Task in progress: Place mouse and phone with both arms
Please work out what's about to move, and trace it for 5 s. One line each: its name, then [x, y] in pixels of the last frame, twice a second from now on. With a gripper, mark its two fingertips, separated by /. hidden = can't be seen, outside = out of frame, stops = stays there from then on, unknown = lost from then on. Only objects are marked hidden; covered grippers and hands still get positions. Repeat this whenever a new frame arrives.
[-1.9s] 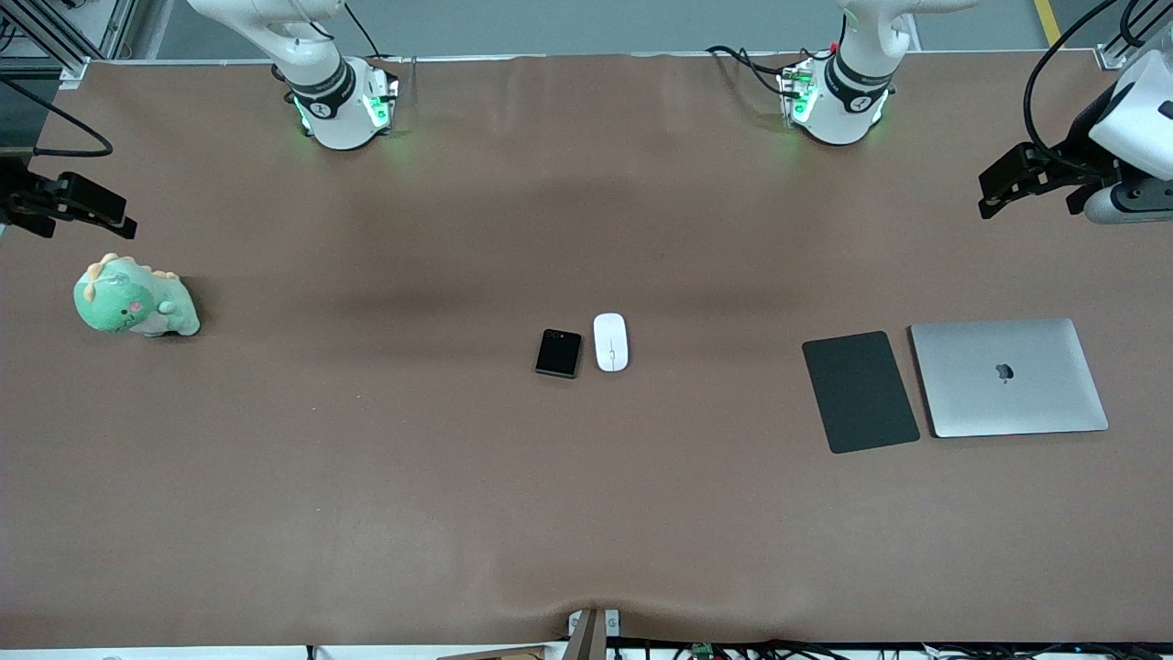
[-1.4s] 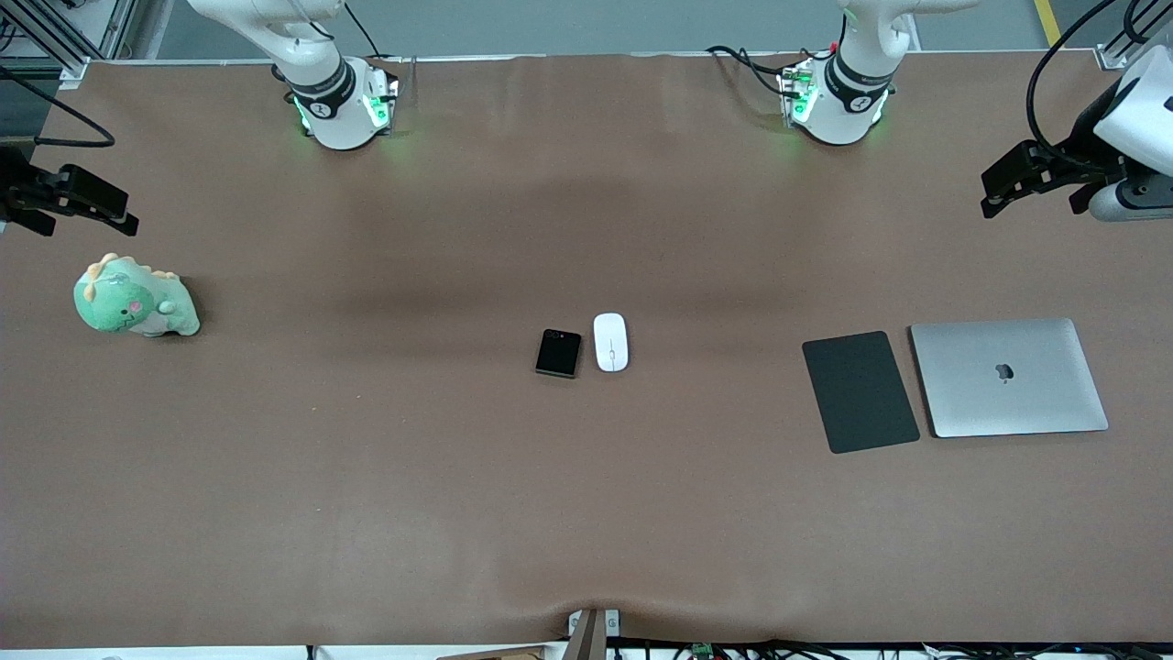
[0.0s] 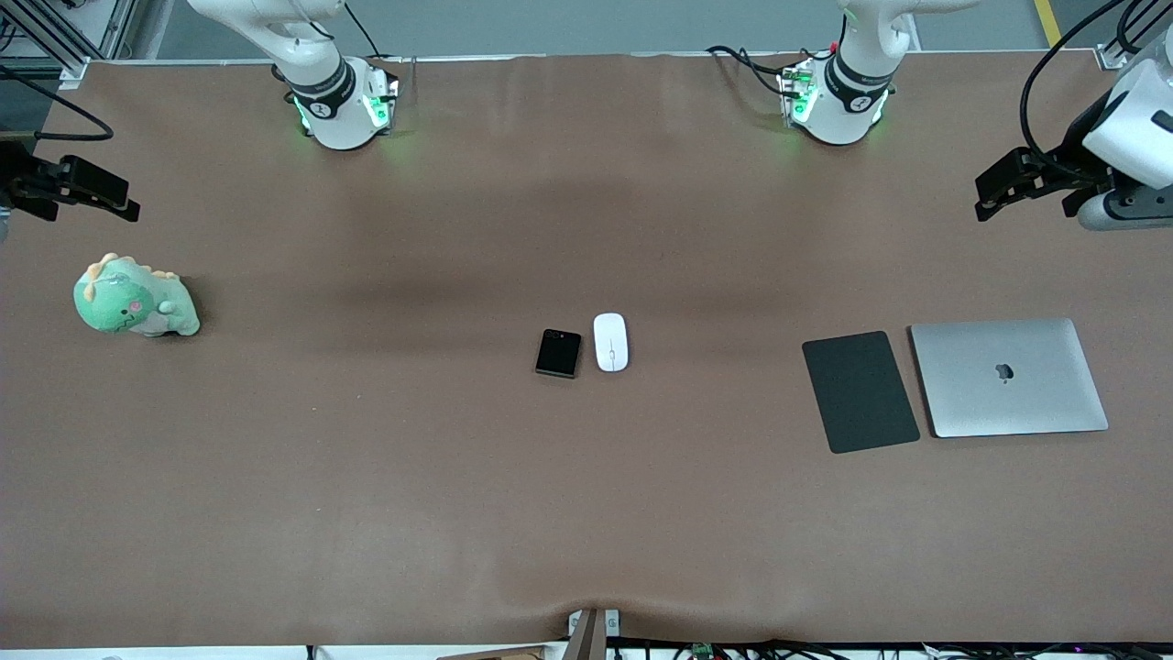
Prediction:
robot's left gripper: [980, 216]/[1060, 212] [948, 236]/[1024, 234] [877, 274]/[947, 273] [794, 298]/[858, 295] [714, 306]/[772, 301] [660, 316]/[714, 311] [622, 319]/[673, 316] [599, 330]/[648, 326] [591, 338]/[638, 333] stops
robot's right gripper: [61, 214]/[136, 215] [60, 214]/[134, 214] [59, 214]/[134, 214] [59, 214]/[134, 214] [73, 222]/[146, 221] [140, 297]/[197, 292] [247, 363]/[303, 354] [293, 378]/[347, 368] [386, 375]/[441, 354] [433, 383]/[484, 367] [469, 368]/[520, 365]

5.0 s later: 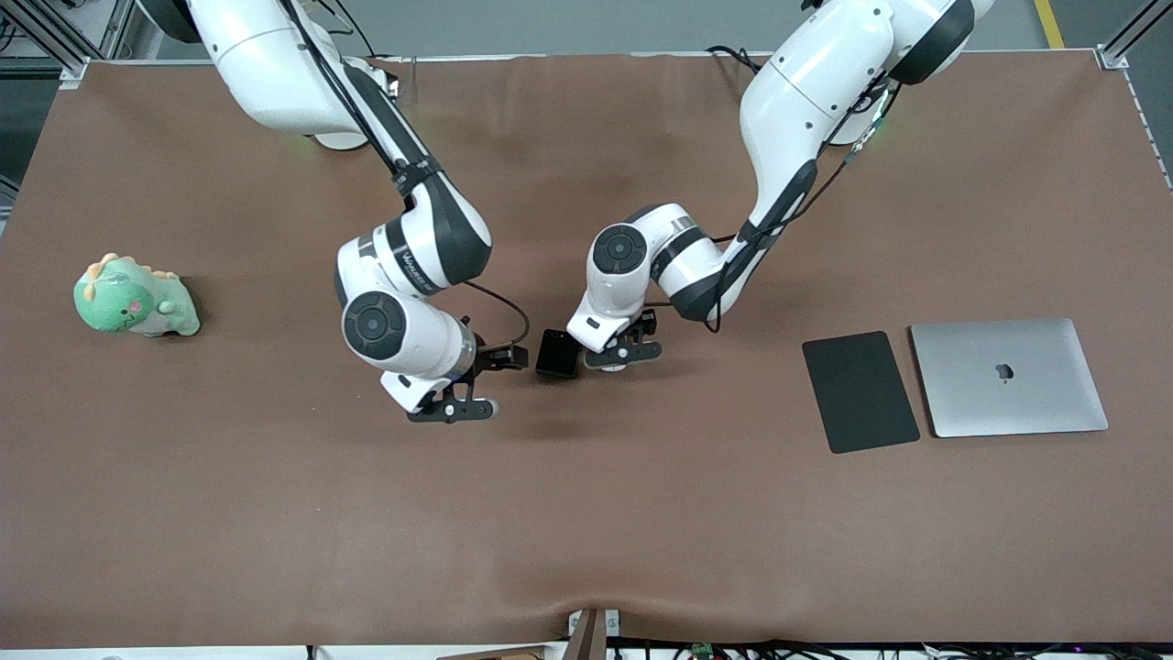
white computer mouse: [610, 341] [610, 341] [611, 345] [627, 366] [684, 388] [746, 394] [807, 393] [845, 389] [857, 390] [860, 393] [864, 397]
robot's left gripper: [591, 344]/[632, 338] [592, 345]/[625, 340] [595, 349]/[625, 344] [608, 366]/[639, 361] [662, 388]/[696, 382] [725, 391]/[761, 386] [788, 395]/[823, 390] [828, 393]/[862, 386] [847, 396]/[879, 390] [844, 398]/[875, 392] [855, 403]/[885, 396]
robot's right gripper: [467, 368]/[518, 364] [460, 382]/[511, 378] [463, 387]/[514, 383] [494, 370]/[543, 371] [517, 363]/[565, 366] [528, 365]/[575, 366] [530, 366]/[577, 370] [536, 364]/[583, 368] [532, 368]/[579, 371] stops

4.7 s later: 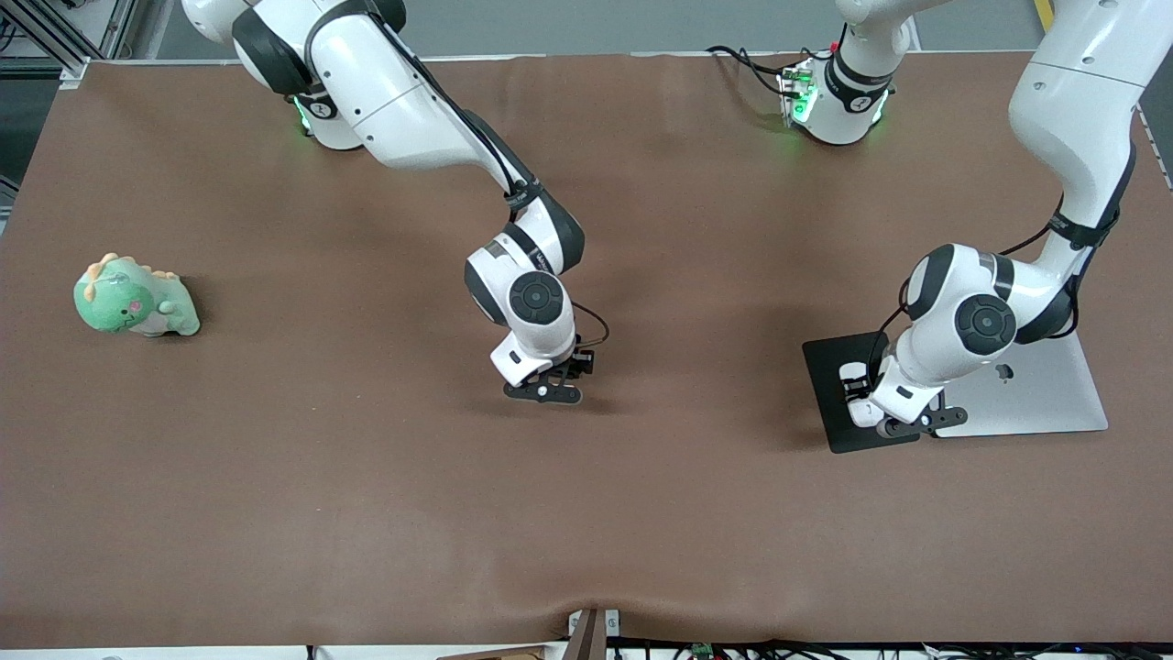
black phone: [559, 354] [551, 361] [479, 352] [382, 341] [318, 339] [254, 338] [224, 337] stops
robot's left gripper: [845, 399]/[876, 393] [852, 403]/[882, 397] [846, 403]/[876, 397] [848, 403]/[878, 398] [845, 402]/[876, 397] [840, 407]/[887, 400] [860, 410]/[913, 402] [891, 399]/[953, 389] [933, 361]/[1003, 351] [973, 316]/[1050, 309] [981, 273]/[1059, 267]
robot's right gripper: [537, 369]/[575, 372] [526, 375]/[565, 382] [450, 368]/[494, 376] [351, 362]/[397, 365] [272, 367]/[315, 366] [227, 359]/[266, 358] [200, 355]/[240, 354] [196, 352]/[234, 352] [192, 352]/[237, 351] [188, 379]/[237, 374] [195, 379]/[248, 377]

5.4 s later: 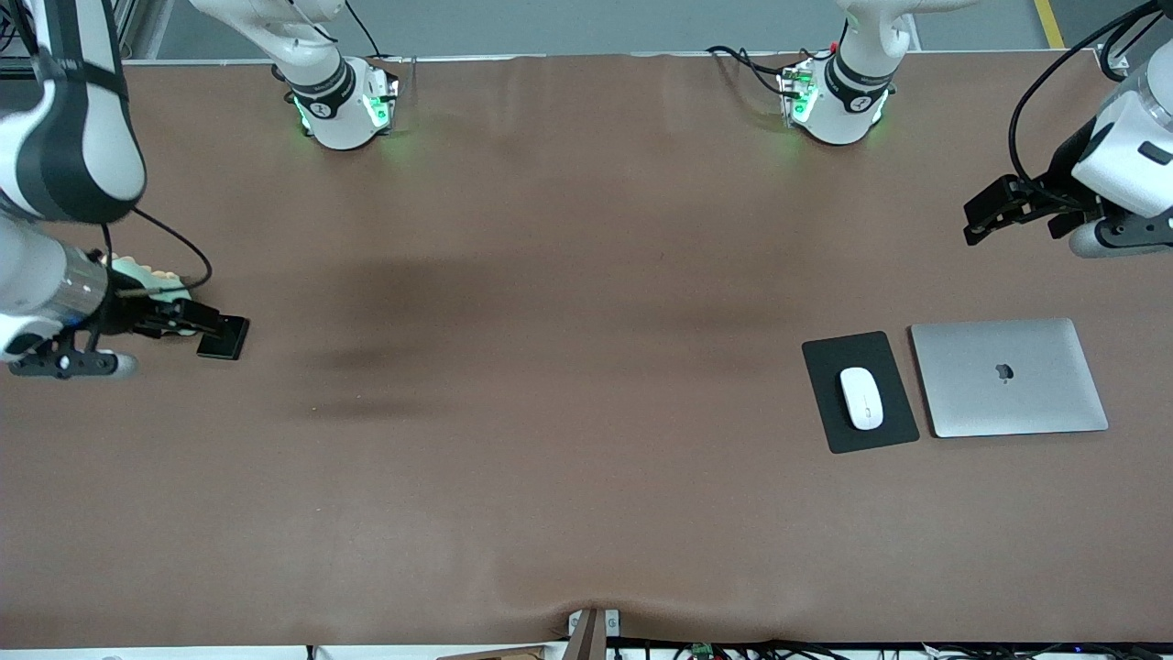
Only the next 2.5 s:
robot's left gripper: [970, 239]/[1047, 232] [968, 226]/[1046, 219] [979, 217]/[1056, 208] stops
robot's right gripper: [162, 331]/[220, 330] [115, 256]/[179, 260] [62, 202]/[129, 208] [48, 191]/[120, 198] [36, 174]/[110, 182] [38, 176]/[111, 183]

